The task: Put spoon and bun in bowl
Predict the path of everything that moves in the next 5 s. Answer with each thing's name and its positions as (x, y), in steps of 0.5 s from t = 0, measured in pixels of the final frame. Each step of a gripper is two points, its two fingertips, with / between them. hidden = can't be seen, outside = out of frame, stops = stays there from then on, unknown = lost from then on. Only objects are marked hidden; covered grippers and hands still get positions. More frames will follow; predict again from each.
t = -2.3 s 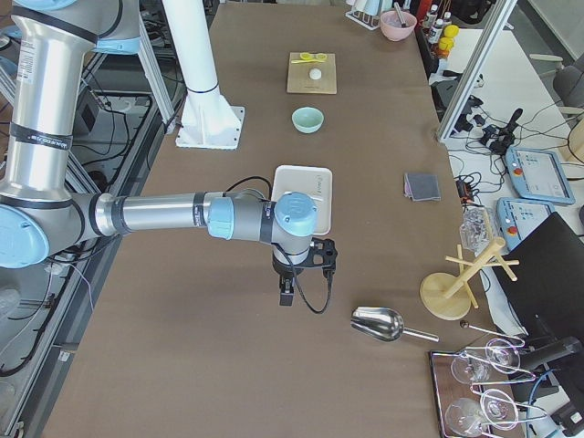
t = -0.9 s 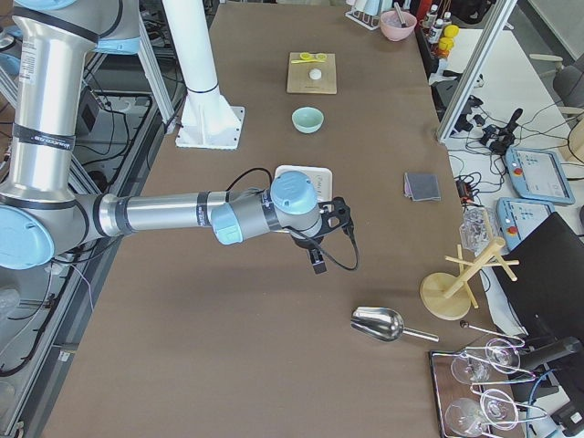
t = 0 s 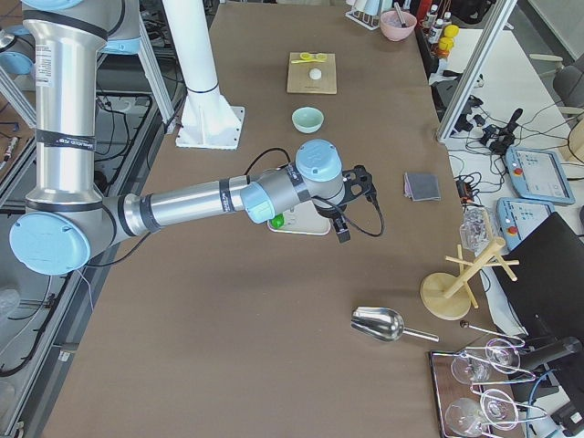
white spoon: hidden (300, 196) (300, 196) (300, 196) (300, 196) (300, 196) (301, 189) (303, 180) (307, 149) (310, 119) (310, 111)
robot's left gripper: outside (340, 0)/(330, 6) (339, 5)/(330, 10) (340, 6)/(330, 11) stops
robot's right gripper: (330, 208)/(343, 235) (339, 189)/(346, 215) (333, 183)/(335, 204) (319, 187)/(320, 203) (315, 190)/(317, 204) (313, 194)/(314, 203) (312, 197)/(313, 202) (315, 182)/(315, 185) (314, 143)/(313, 145) (317, 122)/(316, 124) (317, 113)/(315, 115)

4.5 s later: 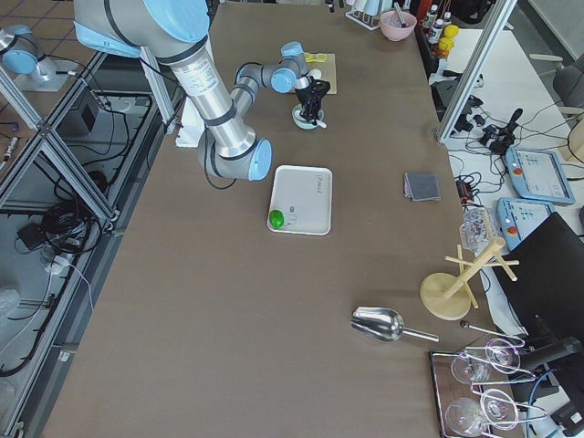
white spoon: (310, 120) (310, 111) (311, 107) (312, 110) (314, 113) (315, 115) hidden hidden hidden hidden hidden
robot's left gripper: (341, 8)/(332, 13) (341, 11)/(332, 15) (340, 13)/(331, 17) (340, 13)/(331, 17) (340, 13)/(331, 18) (340, 14)/(331, 18) (335, 32)/(326, 37) (329, 53)/(319, 60) (322, 66)/(312, 74) (321, 71)/(314, 77) (320, 75)/(319, 76)
robot's right gripper: (317, 122)/(316, 125) (317, 114)/(315, 116) (317, 109)/(316, 112) (318, 107)/(316, 109) (322, 106)/(317, 112) (327, 97)/(318, 110) (334, 110)/(330, 125) (339, 140)/(343, 159) (339, 156)/(345, 176) stops

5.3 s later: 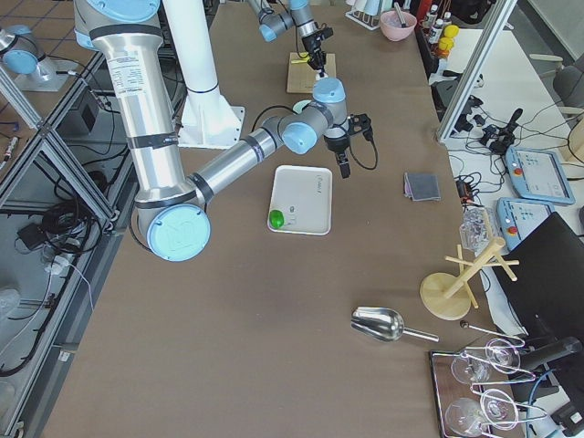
white round bun: (318, 76) (314, 81) (309, 86) (305, 91) (303, 109) stops
robot's left gripper: (323, 78)/(322, 78) (318, 93)/(317, 94) (312, 102)/(308, 103) (312, 97)/(303, 101) (328, 80)/(321, 85) (339, 48)/(330, 53) (341, 14)/(331, 21) (327, 1)/(320, 9) outside outside outside
robot's right gripper: (340, 157)/(346, 177) (340, 157)/(346, 177) (340, 157)/(346, 177) (340, 159)/(346, 179) (343, 176)/(350, 197) (333, 227)/(344, 252) (305, 268)/(315, 298) (297, 277)/(304, 307) (296, 274)/(303, 305) stops

